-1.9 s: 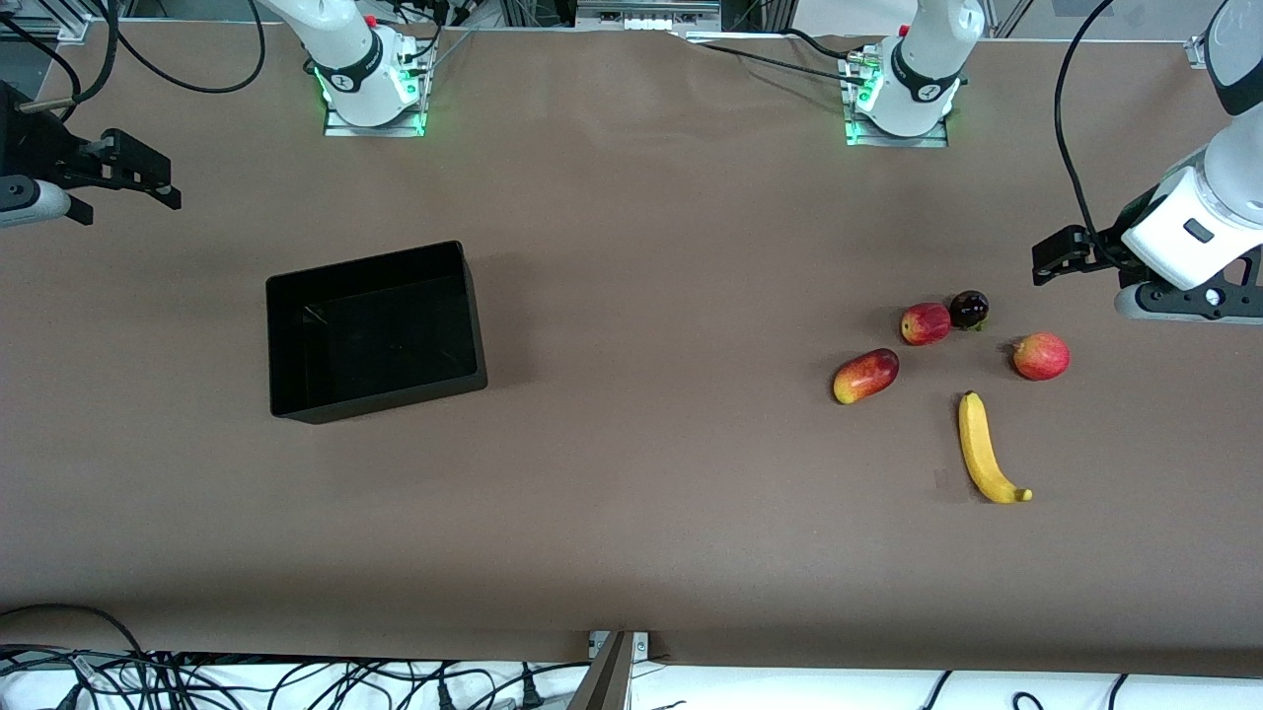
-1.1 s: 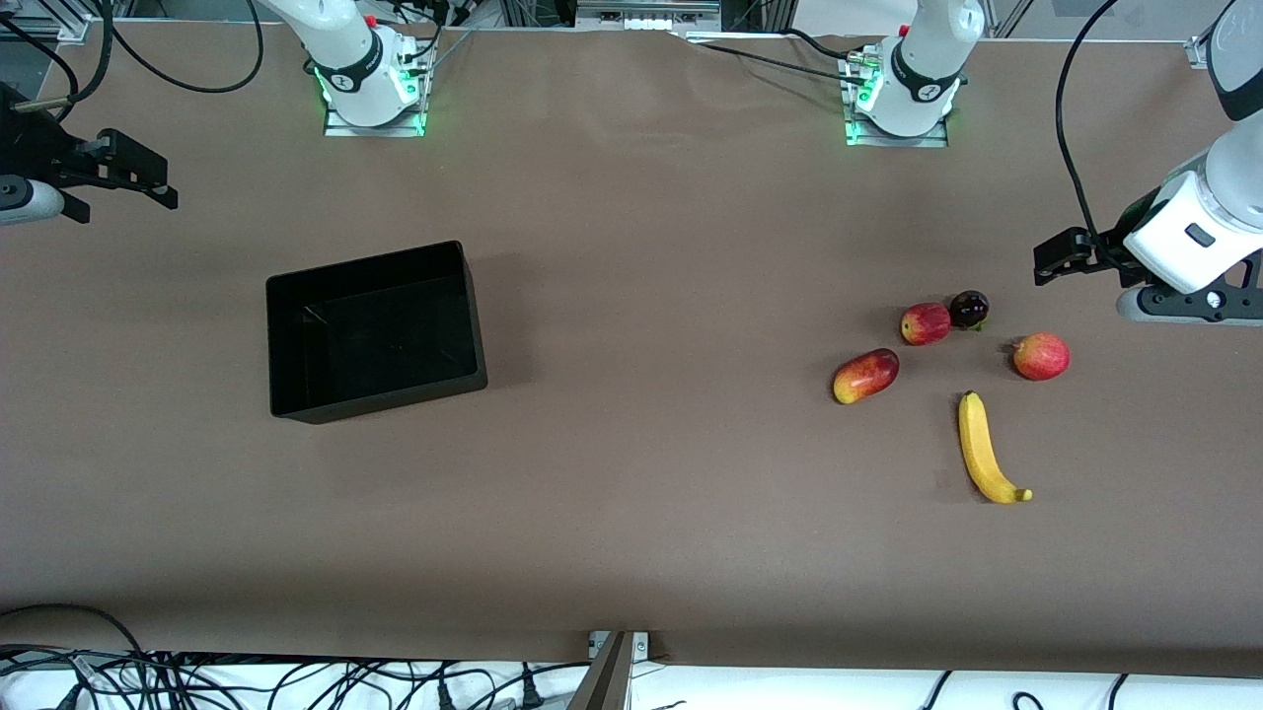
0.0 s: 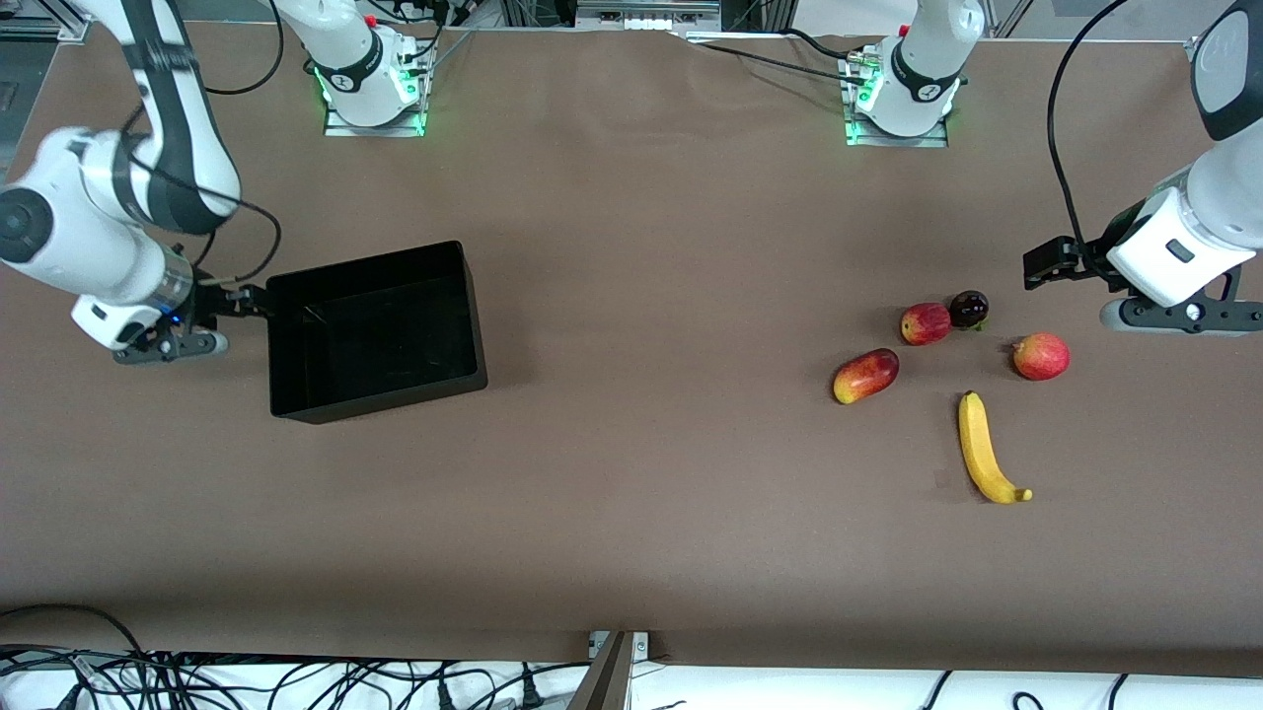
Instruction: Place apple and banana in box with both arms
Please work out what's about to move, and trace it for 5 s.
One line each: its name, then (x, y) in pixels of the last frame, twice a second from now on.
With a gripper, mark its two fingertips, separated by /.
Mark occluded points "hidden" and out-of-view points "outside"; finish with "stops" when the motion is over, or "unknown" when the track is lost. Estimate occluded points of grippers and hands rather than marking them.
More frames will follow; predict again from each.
black box: (375, 331) (375, 332) (382, 341) (390, 350) (493, 346) (598, 337) (633, 333) stops
robot's left gripper: (1028, 283)/(1105, 285) (972, 308)/(1039, 311) (925, 347)/(980, 344) (918, 327)/(971, 324) (908, 325)/(958, 322) (903, 324)/(953, 320) (906, 324)/(943, 321) (928, 328)/(968, 326) (883, 316)/(928, 322) (709, 293)/(752, 291) (652, 312)/(691, 303)
robot's right gripper: (214, 324)/(272, 317) (245, 344)/(292, 337) (267, 346)/(274, 345) (286, 347)/(289, 346) (383, 351)/(386, 351) (509, 329)/(512, 329) (536, 324)/(539, 323) (512, 334)/(541, 333) (369, 328)/(434, 321) (180, 261)/(253, 250) (92, 219)/(171, 206)

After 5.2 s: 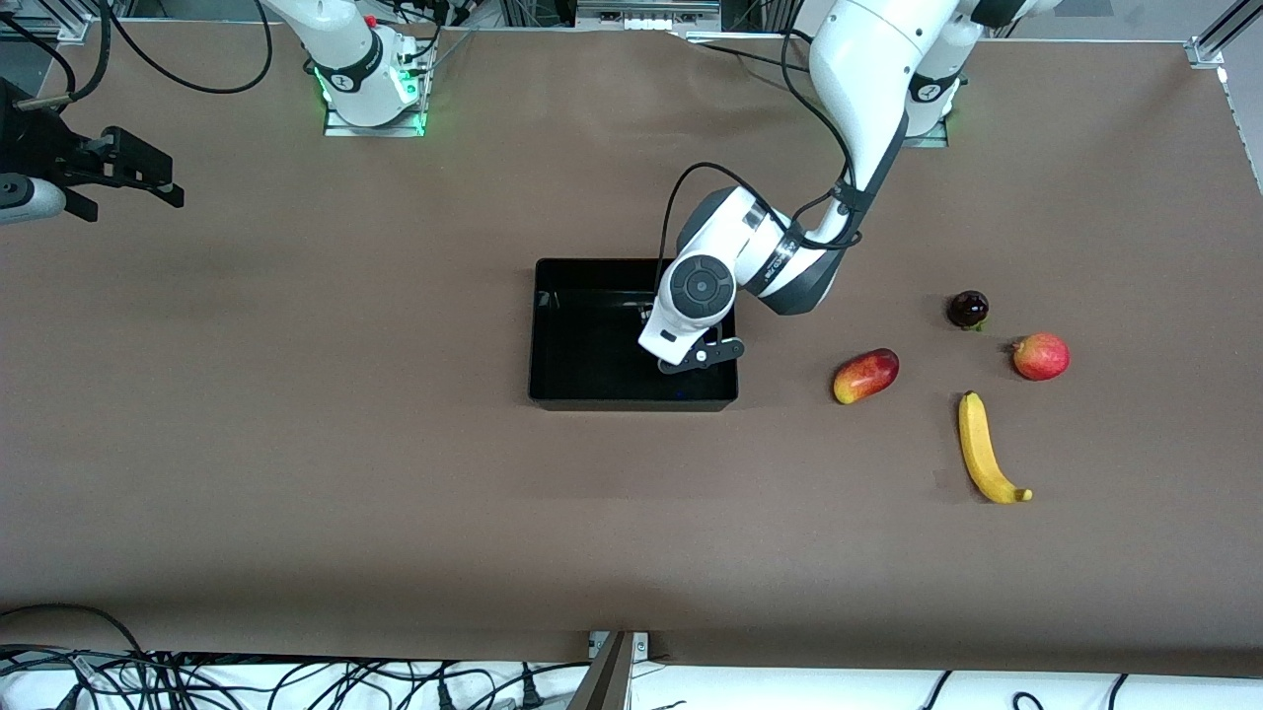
yellow banana: (985, 452) (985, 452) (985, 452) (985, 452) (985, 452) (985, 452) (985, 452) (983, 452) (981, 446) (891, 405) (776, 355)
robot's left gripper: (660, 315)/(697, 305) (654, 316)/(704, 304) (730, 338)/(784, 316) (920, 373)/(981, 361) (985, 402)/(1041, 401) (956, 431)/(1009, 434) (951, 435)/(1004, 438) (958, 435)/(985, 437) (959, 431)/(982, 434) (907, 382)/(932, 387) (723, 312)/(750, 314)

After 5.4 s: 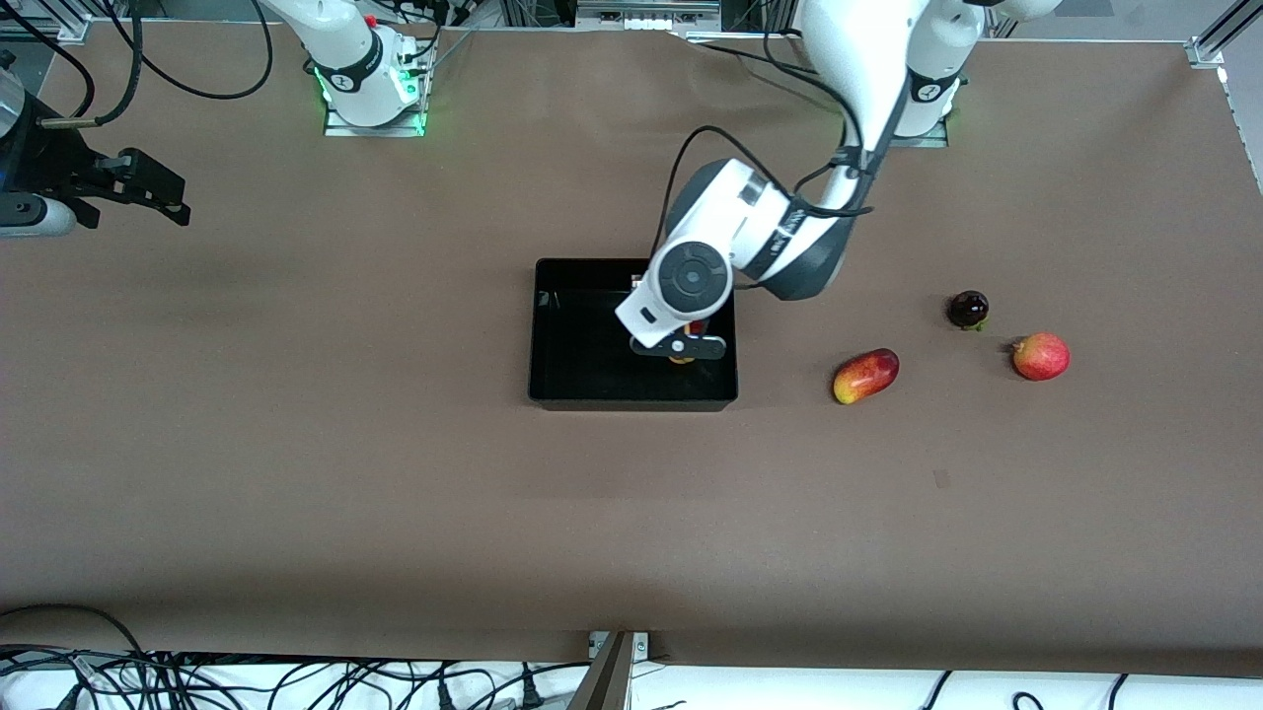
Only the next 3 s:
yellow banana: (681, 314) (660, 328) stops
robot's left gripper: (662, 289)/(686, 291) (641, 315)/(664, 316) (634, 319)/(674, 321) (728, 336)/(788, 329) (873, 313)/(944, 316) (986, 297)/(1063, 299) (1028, 264)/(1108, 267)

